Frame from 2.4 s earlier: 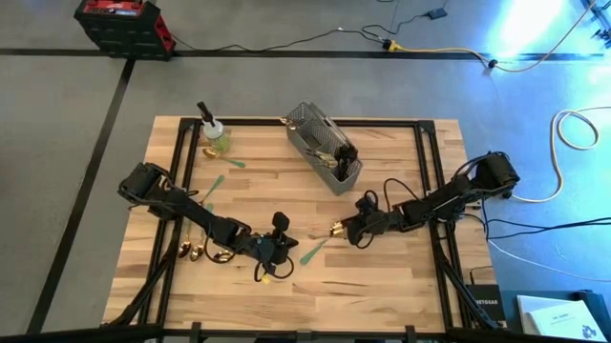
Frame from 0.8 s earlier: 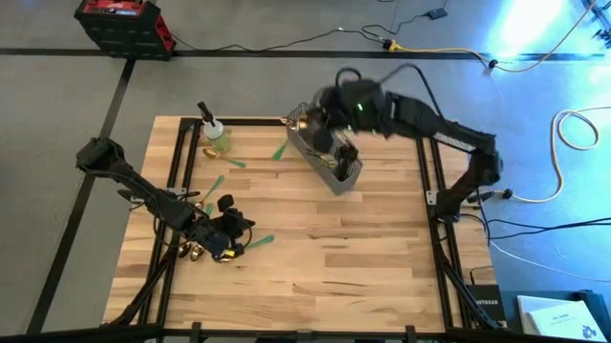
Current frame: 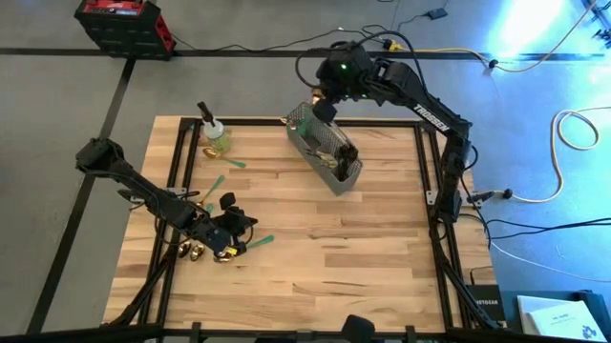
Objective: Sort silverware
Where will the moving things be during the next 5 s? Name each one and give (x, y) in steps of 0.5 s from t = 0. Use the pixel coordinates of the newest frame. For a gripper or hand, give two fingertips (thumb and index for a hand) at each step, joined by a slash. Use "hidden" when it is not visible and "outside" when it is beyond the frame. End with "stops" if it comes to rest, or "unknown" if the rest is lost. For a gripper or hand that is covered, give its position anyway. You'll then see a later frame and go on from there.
gold spoon with green handle: (310, 112) (311, 122) (311, 130) hidden hidden (310, 131) stops
robot's left gripper: (258, 221)/(258, 221) (258, 220)/(258, 220) (258, 221)/(258, 221) (258, 221)/(258, 221) (258, 221)/(258, 221) (257, 229)/(257, 232) (255, 245)/(254, 255) (238, 249)/(240, 256) (230, 259)/(233, 263) (210, 251)/(216, 254) (214, 258)/(219, 261)
robot's right gripper: (319, 87)/(319, 87) (314, 102)/(314, 102) (310, 113)/(310, 113) (308, 118)/(310, 115) (307, 117)/(311, 109) (303, 113)/(311, 101) (278, 125)/(285, 102) (289, 209)/(288, 193) (311, 246)/(311, 234) (284, 259)/(283, 247) (275, 247)/(273, 235)

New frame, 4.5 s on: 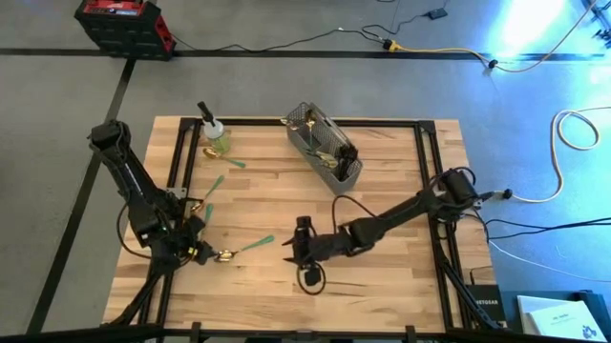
gold spoon with green handle: (244, 248) (244, 248) (244, 248) (247, 248) (250, 249) (260, 253) (269, 243) (284, 206) (290, 175) (294, 148) (298, 120)
robot's left gripper: (210, 251)/(216, 254) (214, 258)/(219, 261) (216, 262)/(221, 265) (223, 259)/(228, 261) (225, 262)/(226, 262) (231, 264)/(231, 264) (240, 252)/(240, 252) (251, 209)/(251, 209) (250, 154)/(250, 154) (258, 116)/(258, 116) (264, 97)/(264, 97)
robot's right gripper: (284, 259)/(283, 247) (275, 247)/(273, 235) (276, 247)/(275, 236) (276, 247)/(275, 235) (277, 246)/(276, 236) (291, 239)/(290, 234) (326, 234)/(326, 234) (348, 227)/(348, 227) (354, 237)/(354, 237) (353, 242)/(353, 242) (355, 250)/(355, 250)

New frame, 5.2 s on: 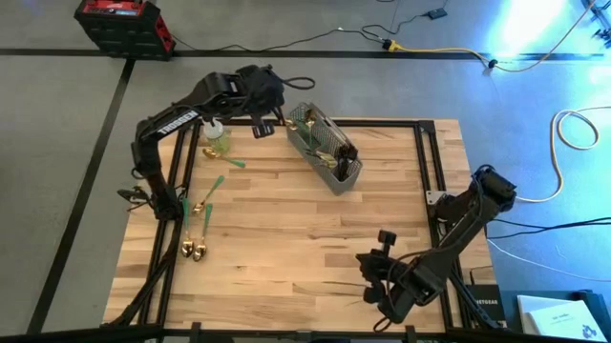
robot's left gripper: (264, 101)/(264, 101) (275, 101)/(275, 101) (282, 105)/(282, 105) (291, 110)/(291, 110) (304, 104)/(302, 113) (291, 107)/(293, 119) (261, 172)/(264, 183) (233, 235)/(236, 242) (206, 266)/(206, 273) (197, 279)/(197, 287) (202, 258)/(202, 266)
robot's right gripper: (357, 256)/(357, 256) (357, 261)/(357, 261) (355, 264)/(355, 264) (356, 265)/(356, 265) (357, 266)/(357, 266) (356, 263)/(356, 263) (333, 261)/(333, 261) (300, 264)/(299, 261) (300, 265)/(296, 257) stops

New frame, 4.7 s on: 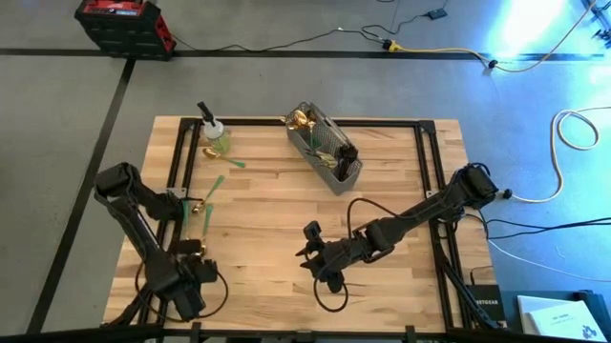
gold spoon with green handle: (203, 233) (203, 233) (204, 231) (204, 228) (221, 232) (242, 223) (263, 192) (284, 160) (298, 141) (305, 135) (308, 134)
robot's left gripper: (199, 268)/(198, 276) (199, 255)/(199, 262) (196, 248)/(196, 256) (199, 250)/(199, 251) (207, 264)/(207, 264) (227, 249)/(227, 249) (256, 207)/(256, 207) (265, 164)/(265, 164) (280, 145)/(280, 145) (293, 127)/(293, 127) (296, 128)/(296, 128)
robot's right gripper: (300, 265)/(296, 256) (301, 265)/(297, 256) (303, 264)/(299, 255) (304, 264)/(300, 255) (322, 257)/(319, 249) (337, 260)/(334, 251) (354, 276)/(352, 267) (361, 288)/(361, 278) (358, 296)/(359, 286) (356, 301)/(358, 292) (352, 309)/(355, 301)

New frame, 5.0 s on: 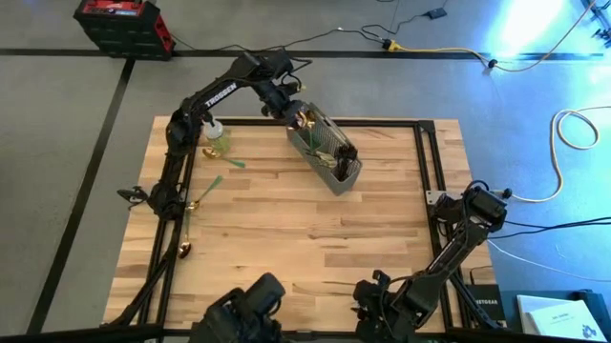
robot's left gripper: (296, 128)/(296, 128) (298, 126)/(299, 126) (308, 105)/(311, 108) (285, 84)/(285, 92) (245, 160)/(246, 171) (222, 204)/(225, 214) (199, 211)/(203, 219) (194, 207)/(198, 213) (191, 205)/(194, 212) (199, 217)/(199, 217) (233, 223)/(233, 223)
robot's right gripper: (352, 309)/(355, 301) (350, 313)/(353, 305) (350, 314)/(353, 306) (349, 312)/(351, 303) (327, 287)/(328, 278) (317, 273)/(315, 264) (311, 271)/(308, 263) (315, 278)/(314, 269) (319, 285)/(316, 276) (326, 283)/(324, 275) (340, 284)/(339, 275)

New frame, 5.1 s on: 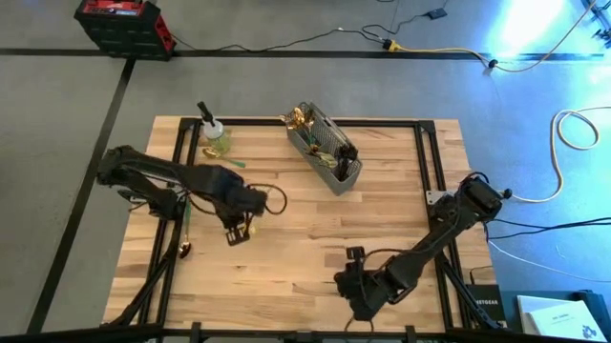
small gold spoon with green handle: hidden hidden (277, 127) (290, 98) (298, 77) (294, 87) (285, 102) (283, 105) (284, 108) (284, 108) (287, 112)
human hand: outside outside outside outside (213, 321)/(233, 306) (202, 327)/(244, 297) (180, 333)/(236, 294) (179, 330)/(230, 295) (195, 322)/(236, 295) (195, 326)/(238, 299) (206, 326)/(245, 302)
robot's left gripper: (237, 221)/(237, 221) (251, 197)/(251, 197) (266, 146)/(266, 146) (257, 90)/(257, 90) (267, 51)/(267, 51) (275, 60)/(275, 60) (263, 70)/(263, 70) (249, 76)/(249, 76) (254, 86)/(254, 86) (257, 78)/(257, 78) (259, 84)/(259, 84)
robot's right gripper: (342, 286)/(341, 277) (346, 295)/(347, 285) (346, 306)/(347, 296) (345, 313)/(347, 303) (343, 317)/(345, 308) (345, 319)/(346, 309) (357, 315)/(357, 305) (359, 313)/(359, 303) stops

